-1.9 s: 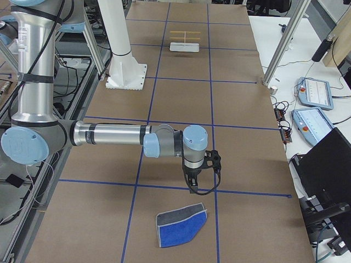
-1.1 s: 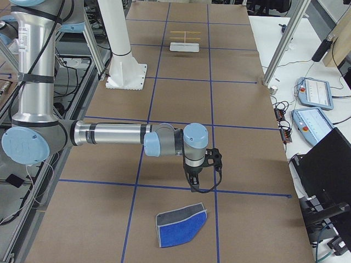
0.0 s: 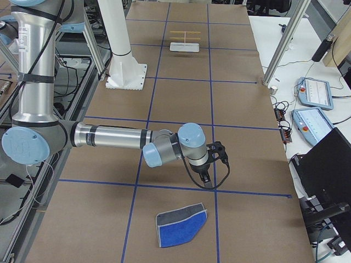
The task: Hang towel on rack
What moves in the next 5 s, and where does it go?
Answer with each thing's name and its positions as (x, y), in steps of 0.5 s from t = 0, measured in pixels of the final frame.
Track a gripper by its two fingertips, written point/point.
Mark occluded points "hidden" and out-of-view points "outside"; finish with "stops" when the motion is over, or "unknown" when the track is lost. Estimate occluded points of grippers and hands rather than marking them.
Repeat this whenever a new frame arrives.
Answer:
robot's right gripper: (201, 169)/(208, 186) (197, 182)/(204, 201) (193, 202)/(199, 223) (191, 213)/(197, 235) (191, 220)/(197, 242) (186, 220)/(193, 241) (184, 225)/(190, 244) (184, 232)/(188, 243) (185, 234)/(187, 240) (187, 235)/(188, 237) (197, 226)/(197, 226)

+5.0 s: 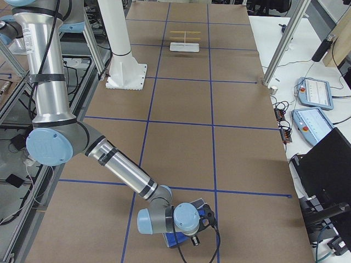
blue and grey towel: (185, 224) (204, 192) (223, 159) (221, 119) (218, 91) (211, 79) (203, 68) (196, 57) stops
robot's left gripper: outside outside outside outside (213, 2)/(214, 2) (213, 14)/(217, 12) (210, 27)/(216, 25) (205, 34)/(211, 33) (199, 41)/(205, 40) (198, 45)/(203, 44) (198, 46)/(202, 46)
robot's right gripper: (197, 226)/(197, 227) (217, 194)/(217, 194) (226, 149)/(226, 149) (223, 102)/(223, 102) (220, 79)/(220, 79) (211, 63)/(211, 63) (203, 54)/(203, 54) (196, 47)/(197, 47) stops

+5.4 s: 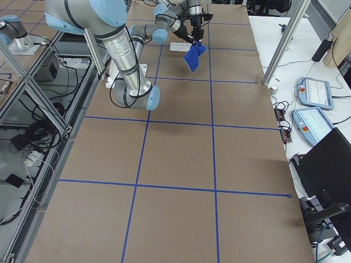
blue and grey towel: (194, 55) (194, 55) (193, 55) (192, 54) (192, 47) (192, 42) (191, 38) stops
robot's left gripper: (198, 47)/(201, 47) (199, 47)/(199, 47) (199, 47)/(199, 47) (198, 45)/(199, 45) (197, 40)/(197, 40) (196, 33)/(196, 33) (195, 27)/(195, 27) (194, 25)/(193, 25) (195, 23)/(195, 25) (200, 14)/(198, 17) outside/(198, 3)
robot's right gripper: (195, 45)/(195, 45) (195, 45)/(195, 45) (191, 42)/(194, 45) (196, 45)/(203, 51) (212, 59)/(218, 68) (224, 79)/(233, 89) (230, 98)/(242, 107) (234, 112)/(247, 122) (236, 129)/(248, 142) (223, 154)/(234, 170) (211, 174)/(219, 191)

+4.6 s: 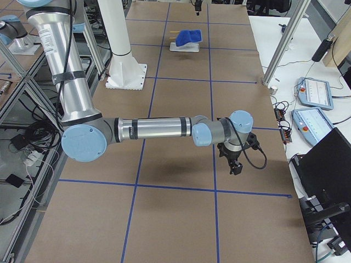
robot's left gripper: (200, 12)/(198, 16) outside/(197, 1) outside stops
robot's right gripper: (221, 158)/(231, 174) (210, 175)/(218, 193) (212, 175)/(220, 194) (213, 170)/(220, 188) (211, 172)/(218, 190) (210, 173)/(217, 192) (209, 172)/(216, 191) (208, 172)/(215, 190) stops

